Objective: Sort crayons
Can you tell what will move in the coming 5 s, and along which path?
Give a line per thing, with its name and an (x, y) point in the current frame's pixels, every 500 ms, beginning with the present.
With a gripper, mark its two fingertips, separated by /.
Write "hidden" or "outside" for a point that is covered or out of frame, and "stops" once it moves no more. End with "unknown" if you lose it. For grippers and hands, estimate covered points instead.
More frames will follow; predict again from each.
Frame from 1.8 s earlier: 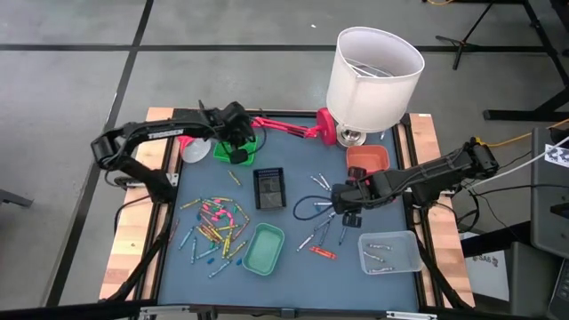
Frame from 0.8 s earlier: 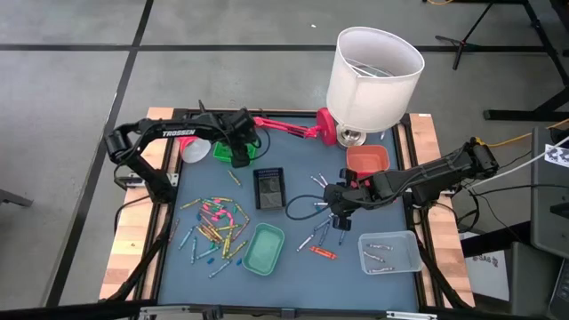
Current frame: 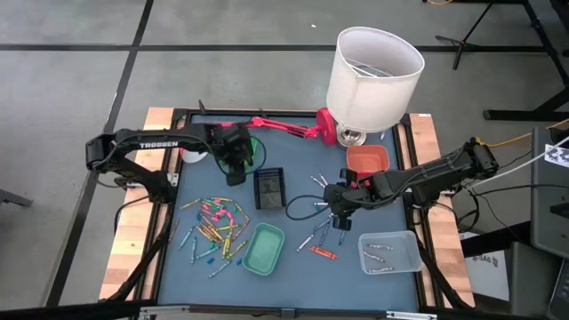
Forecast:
robot's left gripper: (244, 166)/(245, 172) (236, 188)/(236, 194) (231, 198)/(231, 204) (229, 198)/(229, 203) (232, 200)/(232, 200) (243, 195)/(243, 196) (265, 189)/(265, 189) (285, 185)/(285, 185) (276, 192)/(276, 193) stops

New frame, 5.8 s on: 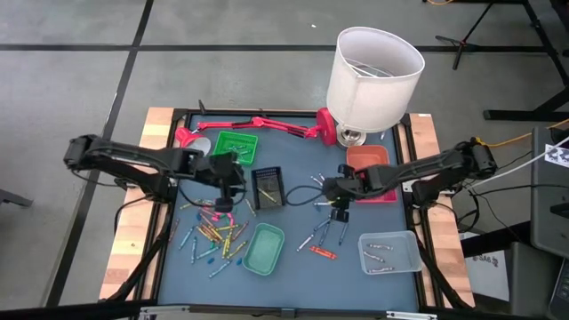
white crayon: (324, 204) (324, 204) (324, 204) (324, 204) (324, 204) (321, 203) (318, 203) (319, 221) hidden (375, 250) (380, 247)
robot's left gripper: (247, 184)/(246, 191) (239, 183)/(239, 190) (239, 183)/(239, 190) (239, 183)/(239, 190) (239, 183)/(239, 190) (223, 182)/(224, 188) (219, 189)/(220, 195) (239, 188)/(240, 194) (245, 189)/(245, 195) (245, 190)/(245, 196) (246, 195)/(244, 202)
robot's right gripper: (329, 199)/(331, 192) (324, 205)/(325, 198) (330, 207)/(330, 200) (330, 206)/(331, 202) (330, 207)/(331, 202) (330, 205)/(330, 205) (326, 205)/(326, 204) (329, 223)/(328, 222) (358, 237)/(358, 236) (384, 253)/(384, 252) (390, 254)/(391, 249)

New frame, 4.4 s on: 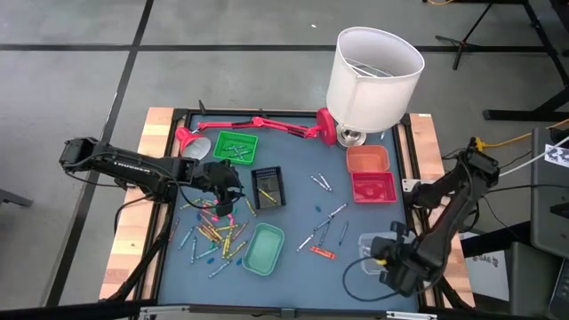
yellow crayon: (250, 207) (250, 207) (250, 207) (250, 207) (250, 207) (251, 206) (252, 207) (252, 209) (260, 200) (269, 187) (273, 182)
robot's left gripper: (245, 189)/(245, 196) (245, 194)/(244, 201) (247, 196)/(245, 202) (249, 200)/(248, 206) (248, 203)/(247, 206) (247, 203)/(246, 204) (245, 207)/(245, 207) (247, 209)/(247, 209) (264, 188)/(264, 189) (268, 178)/(268, 179) (270, 174)/(269, 179)
robot's right gripper: (381, 253)/(381, 252) (390, 253)/(391, 249) (390, 255)/(392, 247) (389, 256)/(391, 247) (389, 256)/(391, 248) (391, 264)/(393, 255) (372, 258)/(374, 250) (354, 236)/(355, 227) (340, 226)/(341, 218) (333, 226)/(332, 217) (333, 226)/(332, 217)

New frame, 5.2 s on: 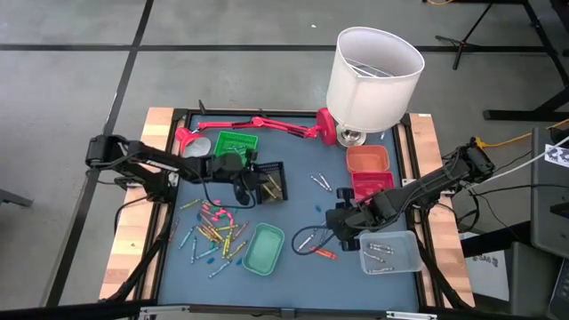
robot's left gripper: (270, 176)/(269, 181) (274, 186)/(273, 192) (261, 184)/(261, 190) (245, 188)/(245, 194) (239, 194)/(239, 199) (225, 198)/(226, 202) (226, 208)/(226, 213) (221, 222)/(221, 227) (224, 224)/(224, 229) stops
robot's right gripper: (334, 225)/(333, 216) (338, 214)/(338, 206) (335, 210)/(334, 202) (337, 211)/(336, 204) (339, 212)/(338, 204) (339, 212)/(338, 206) (338, 210)/(338, 209) (334, 209)/(334, 208) (327, 210)/(327, 210) (342, 239)/(342, 238) (376, 248)/(377, 248)

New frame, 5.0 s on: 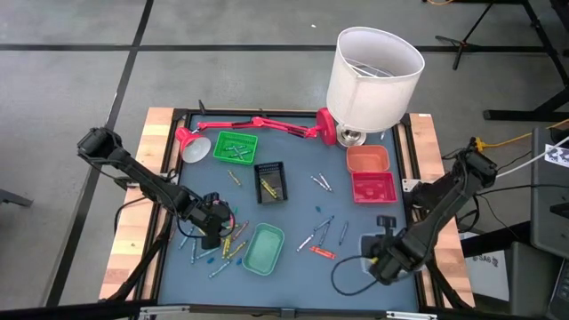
yellow crayon: (228, 228) (228, 228) (228, 228) (228, 228) (228, 228) (230, 228) (238, 220) (257, 198) (266, 179) (274, 184) (280, 187)
robot's left gripper: (226, 224)/(226, 229) (228, 225)/(228, 230) (225, 228)/(225, 233) (226, 226)/(226, 232) (226, 227)/(226, 229) (226, 227)/(226, 227) (235, 219)/(235, 219) (261, 199)/(261, 199) (265, 182)/(265, 182) (264, 177)/(266, 179) (263, 176)/(266, 179)
robot's right gripper: (376, 248)/(377, 248) (385, 250)/(385, 244) (385, 251)/(385, 243) (384, 251)/(384, 243) (371, 243)/(371, 236) (357, 241)/(358, 234) (347, 242)/(348, 234) (332, 226)/(333, 219) (323, 210)/(324, 203) (321, 191)/(323, 184) (311, 179)/(314, 173)

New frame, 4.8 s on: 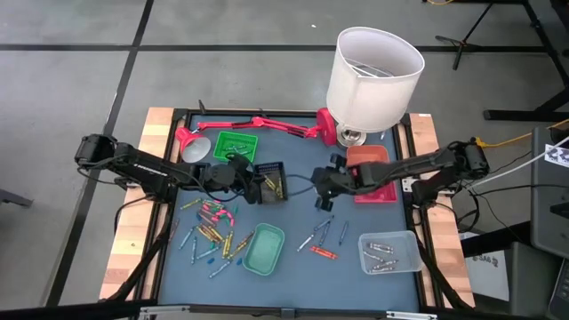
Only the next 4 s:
robot's left gripper: (263, 176)/(266, 179) (263, 177)/(266, 179) (263, 177)/(265, 180) (263, 177)/(265, 180) (263, 177)/(265, 180) (263, 178)/(265, 180) (262, 178)/(265, 180) (263, 178)/(265, 181) (251, 176)/(252, 180)

